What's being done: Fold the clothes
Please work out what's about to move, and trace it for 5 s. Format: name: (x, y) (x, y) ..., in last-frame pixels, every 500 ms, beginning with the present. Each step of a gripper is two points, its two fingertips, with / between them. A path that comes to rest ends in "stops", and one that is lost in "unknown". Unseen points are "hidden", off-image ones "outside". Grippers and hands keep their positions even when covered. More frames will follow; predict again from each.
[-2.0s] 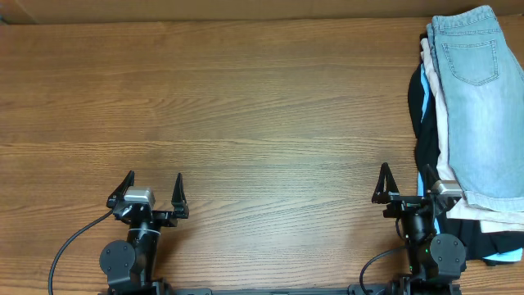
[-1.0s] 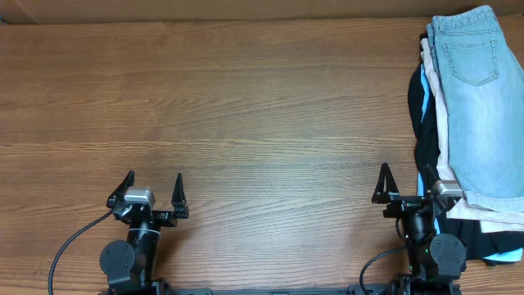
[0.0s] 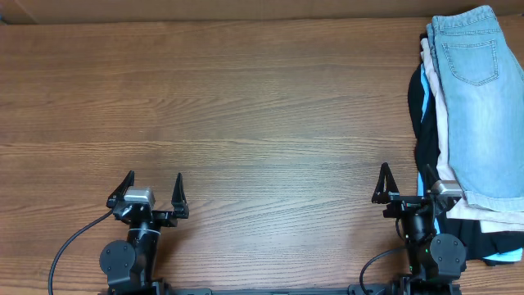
robot's left gripper: (135, 172)/(179, 174) (135, 172)/(179, 174) (135, 172)/(179, 174) (135, 171)/(180, 174) (130, 161)/(180, 170) (110, 113)/(162, 119) (122, 104)/(165, 104) (136, 110)/(173, 107) (135, 103)/(172, 100) stops
robot's right gripper: (382, 167)/(424, 168) (382, 167)/(424, 168) (382, 167)/(424, 168) (387, 163)/(432, 161) (396, 163)/(447, 156) (416, 94)/(473, 95) (402, 42)/(451, 49) (421, 67)/(462, 74) (441, 92)/(476, 101) (452, 94)/(476, 100) (461, 94)/(466, 95)

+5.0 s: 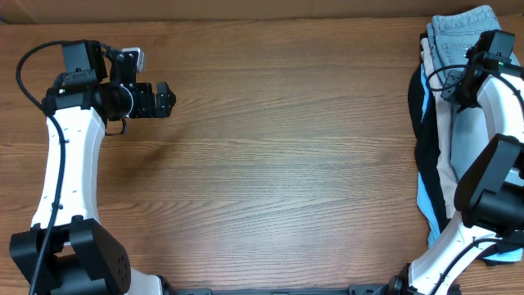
light blue denim shorts: (483, 112) (479, 113) (424, 126) (348, 147) (337, 150) (337, 150) (337, 150) (336, 150) (335, 151) (263, 128) (230, 117)
robot's left gripper: (137, 100)/(174, 98) (137, 99)/(174, 98) (128, 76)/(167, 76) (91, 82)/(131, 76) (125, 79)/(164, 81) (210, 84)/(240, 95) (214, 101)/(242, 104) (220, 107)/(235, 108) (226, 104)/(226, 104) (114, 65)/(153, 59) (121, 73)/(160, 67)
robot's right gripper: (461, 94)/(466, 95) (455, 100)/(455, 100) (433, 71)/(434, 71) (230, 136)/(246, 126) (268, 109)/(308, 104) (353, 69)/(393, 79) (356, 71)/(392, 80) (357, 71)/(391, 80) (358, 71)/(389, 80) (308, 113)/(336, 117) (231, 172)/(257, 164)

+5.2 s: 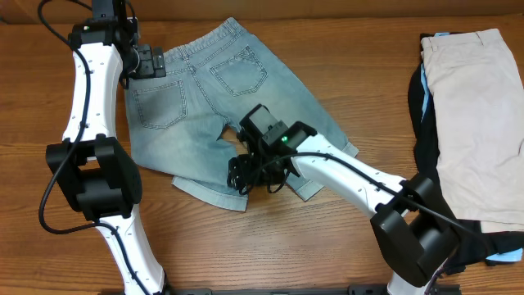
light blue denim shorts: (230, 117) (230, 117) (231, 118) (234, 120) (259, 121) (283, 122) (283, 122) (261, 120) (238, 117) stops
robot's left gripper: (121, 75)/(160, 69) (121, 77)/(160, 72) (121, 77)/(160, 72) (121, 77)/(160, 72) (124, 85)/(163, 80) (177, 68)/(214, 73) (220, 82)/(251, 94) (200, 105)/(233, 113) (156, 117)/(190, 111) (166, 113)/(200, 109) (166, 113)/(200, 110)
robot's right gripper: (228, 185)/(253, 182) (222, 198)/(245, 200) (234, 183)/(252, 187) (254, 195)/(254, 195) (350, 163)/(351, 164) (367, 117)/(390, 126) (369, 108)/(397, 116) (356, 124)/(383, 132) (307, 163)/(331, 169) (294, 158)/(314, 158) (310, 161)/(310, 161)

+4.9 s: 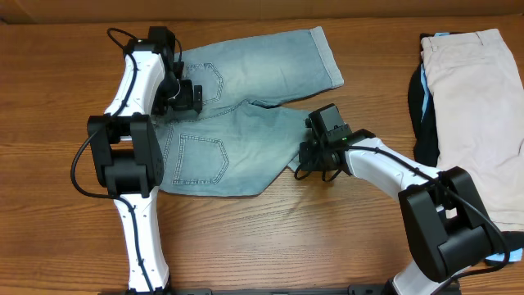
light blue denim shorts: (236, 116) (238, 118) (243, 124) stops
robot's left gripper: (166, 113)/(200, 110) (162, 114)/(197, 112) (145, 110)/(184, 109) (139, 66)/(188, 60) (115, 194)/(155, 159) (137, 217)/(149, 181) (150, 210)/(157, 188) (154, 190)/(154, 189) (154, 191)/(154, 190) (154, 191)/(154, 190) (154, 201)/(155, 201)
robot's right gripper: (305, 160)/(308, 160) (341, 171)/(342, 171) (352, 143)/(395, 154) (361, 114)/(408, 128) (374, 123)/(421, 143) (342, 135)/(384, 149) (324, 136)/(365, 146) (330, 150)/(361, 161) (330, 185)/(352, 197) (340, 184)/(349, 190) (352, 187)/(352, 187)

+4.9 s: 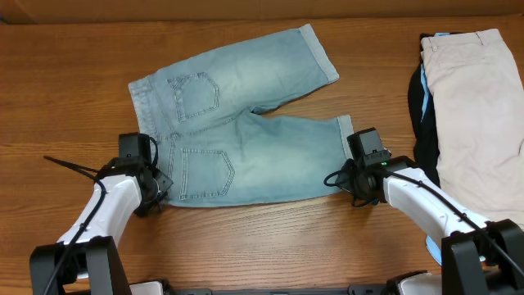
light blue denim shorts: (241, 125) (244, 131) (246, 140) (248, 151) (243, 151) (235, 149) (230, 149) (230, 149) (240, 146) (277, 143) (296, 143)
robot's left gripper: (154, 197)/(155, 196) (141, 185)/(141, 185) (136, 207)/(136, 207) (150, 199)/(150, 198) (145, 184)/(146, 183) (119, 173)/(147, 143) (113, 163)/(143, 133) (115, 162)/(146, 135) (118, 166)/(149, 139) (139, 171)/(172, 150) (182, 143)/(214, 138)
robot's right gripper: (350, 184)/(350, 184) (375, 140)/(375, 140) (391, 153)/(391, 153) (352, 106)/(352, 106) (325, 82)/(326, 82) (304, 73)/(338, 78) (324, 100)/(354, 103) (324, 115)/(339, 117) (333, 117)/(334, 117) (395, 139)/(403, 146) (380, 113)/(411, 131)

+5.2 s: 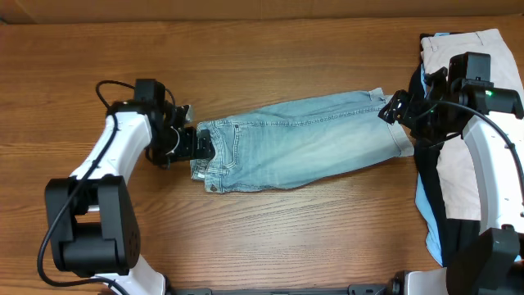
light blue denim shorts: (297, 143) (297, 143) (301, 143) (308, 144) (310, 144) (312, 144) (296, 138) (251, 124) (236, 111) (252, 102) (271, 97)
robot's left gripper: (182, 157)/(214, 152) (175, 136)/(209, 134) (196, 151)/(227, 150) (213, 157)/(237, 156) (190, 161)/(226, 160) (210, 162)/(230, 160) (228, 161)/(230, 161) (164, 117)/(166, 117) (161, 101)/(164, 101) (204, 78)/(206, 78) (248, 70)/(250, 70)
robot's right gripper: (380, 115)/(411, 132) (379, 115)/(411, 132) (379, 115)/(412, 132) (379, 115)/(412, 132) (379, 115)/(412, 132) (378, 115)/(412, 132) (370, 114)/(396, 126) (330, 117)/(330, 117) (322, 142)/(322, 142) stops

